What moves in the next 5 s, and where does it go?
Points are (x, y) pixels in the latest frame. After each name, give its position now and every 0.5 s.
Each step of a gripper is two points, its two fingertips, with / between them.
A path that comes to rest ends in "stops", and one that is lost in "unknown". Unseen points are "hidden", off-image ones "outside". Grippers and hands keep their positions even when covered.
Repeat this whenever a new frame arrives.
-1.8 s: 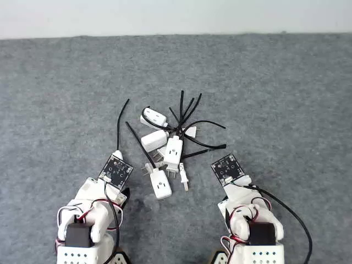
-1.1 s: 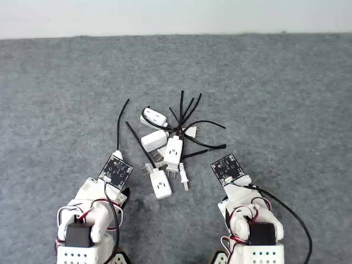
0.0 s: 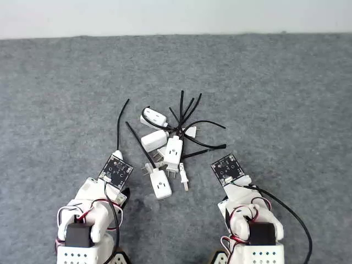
white socket with black cord: (119, 153) (119, 153) (119, 153) (119, 153) (119, 153) (119, 153) (119, 153) (123, 151) (128, 148) stops
left gripper: (124, 187)/(129, 189) (124, 187)/(129, 189) (124, 187)/(129, 189) (120, 186)/(125, 188) (98, 182)/(109, 186) (75, 173)/(94, 181) (68, 159)/(92, 166) (82, 156)/(106, 160) (97, 156)/(118, 159) (95, 153)/(108, 153) (97, 150)/(106, 149)
right gripper: (223, 198)/(227, 195) (223, 198)/(227, 195) (223, 198)/(227, 195) (222, 198)/(228, 194) (214, 201)/(231, 189) (213, 200)/(239, 183) (222, 195)/(252, 181) (223, 194)/(254, 180) (227, 183)/(257, 168) (221, 158)/(249, 144) (181, 150)/(206, 139)

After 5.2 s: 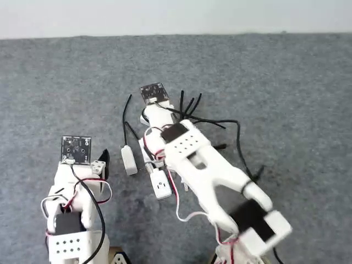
white socket with black cord: (175, 141) (178, 139) (194, 139) (220, 139) (229, 137) stops
white plug with black cord: (174, 128) (176, 127) (179, 125) (181, 123) (181, 123) (181, 123) (181, 123) (181, 123) hidden hidden hidden
white plug with black cord: (187, 151) (187, 151) (191, 149) (200, 145) hidden hidden hidden hidden hidden hidden hidden
white plug with black cord: hidden hidden (185, 149) (205, 148) (217, 152) (217, 152) (217, 152) (217, 152) hidden hidden hidden
white plug with black cord: (171, 139) (172, 138) (180, 139) (193, 141) (195, 145) (194, 145) (194, 145) (194, 145) (193, 145) (189, 145) (185, 145)
right gripper: (160, 151)/(183, 140) (157, 146)/(179, 137) (173, 143)/(193, 137) (194, 141)/(213, 138) (183, 150)/(202, 145) (173, 143)/(192, 141) (173, 144)/(191, 142) (179, 149)/(197, 145) (174, 161)/(189, 154) (173, 160)/(186, 154) (172, 159)/(182, 153)

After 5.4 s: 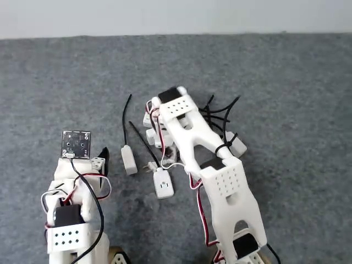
white socket with black cord: (229, 138) (230, 130) hidden hidden (232, 126) stops
white socket with black cord: (167, 132) (166, 124) (166, 121) stops
white socket with black cord: (166, 123) (173, 112) (175, 111) (174, 113) (174, 113) hidden hidden hidden (174, 113) stops
white plug with black cord: (183, 145) hidden hidden hidden hidden hidden hidden hidden hidden hidden (150, 160)
left gripper: (97, 148)/(106, 147) (97, 147)/(106, 146) (97, 146)/(106, 145) (100, 146)/(110, 145) (103, 148)/(114, 148) (133, 165)/(141, 168) (156, 179)/(161, 185) (97, 153)/(105, 153) (143, 165)/(150, 170) (134, 169)/(141, 173) (124, 169)/(132, 171)
right gripper: (171, 158)/(179, 153) (199, 126)/(206, 123) (205, 102)/(213, 99) (189, 105)/(197, 100) (152, 127)/(158, 120) (127, 135)/(132, 127) (112, 130)/(116, 123) (112, 129)/(115, 122) (91, 158)/(93, 151) (99, 147)/(102, 139) (116, 140)/(119, 132)

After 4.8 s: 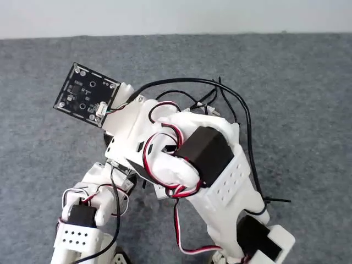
white socket with black cord: (156, 172) (156, 172) (156, 172) (156, 172) (156, 172) (156, 171) (156, 167) (156, 163) (156, 161) (155, 160) (153, 157)
white three-pin plug with cord: hidden hidden hidden (175, 157) (175, 157) (175, 156) (175, 154) (175, 152) (175, 151) (174, 150) (172, 150)
white plug with black cord: (143, 161) (162, 158) (180, 154) (196, 157) (202, 183) (204, 201) (197, 201) (190, 202) (186, 197) hidden hidden
left gripper: (129, 171)/(136, 174) (117, 165)/(124, 167) (105, 158)/(112, 159) (95, 153)/(102, 153) (95, 153)/(102, 152) (93, 153)/(101, 152) (88, 152)/(95, 150) (82, 151)/(89, 149) stops
right gripper: (104, 140)/(107, 132) (133, 139)/(137, 132) (162, 139)/(167, 132) (187, 146)/(192, 139) (190, 179)/(195, 172) (189, 196)/(199, 187) (184, 189)/(194, 177) (179, 181)/(189, 168) (179, 196)/(191, 174) (176, 199)/(193, 175) (173, 194)/(191, 175)

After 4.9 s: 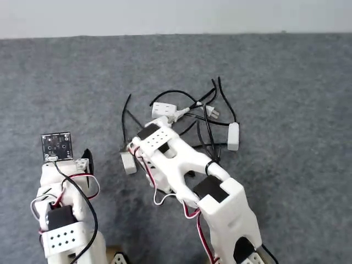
white plug with black cord: hidden hidden (174, 173) (165, 160) hidden (138, 144) (142, 148) (143, 148) hidden (120, 128) (115, 128)
left gripper: (80, 150)/(87, 148) (80, 150)/(87, 148) (80, 149)/(88, 147) (78, 140)/(101, 138) (77, 123)/(119, 123) (82, 108)/(123, 118) (80, 124)/(123, 125) (103, 132)/(143, 146) (109, 139)/(147, 154) (76, 129)/(119, 127) (76, 129)/(118, 127)
right gripper: (174, 197)/(194, 174) (167, 186)/(179, 173) (156, 174)/(160, 167) (145, 153)/(148, 146) (139, 138)/(142, 131) (141, 136)/(144, 130) (143, 139)/(146, 132) (141, 137)/(144, 131) (136, 140)/(139, 133) (136, 140)/(139, 133) (134, 147)/(138, 140)

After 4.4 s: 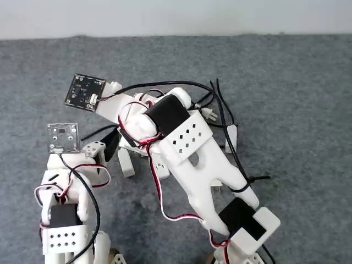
white plug with black cord: (121, 128) (116, 128) (111, 129) (112, 130) (113, 128) (114, 122) (115, 116) (115, 113) hidden hidden hidden
left gripper: (76, 129)/(119, 127) (76, 129)/(118, 127) (75, 129)/(118, 128) (77, 126)/(120, 128) (81, 125)/(124, 131) (91, 128)/(133, 140) (100, 131)/(141, 148) (105, 134)/(145, 156) (103, 137)/(144, 159) (97, 134)/(138, 151) (91, 131)/(133, 142)
right gripper: (136, 139)/(139, 133) (135, 146)/(138, 139) (133, 153)/(137, 146) (134, 154)/(137, 148) (135, 152)/(138, 146) (136, 147)/(139, 140) (137, 142)/(141, 135) (135, 145)/(138, 138) (132, 158)/(135, 150) (142, 159)/(145, 151) (151, 160)/(155, 152)

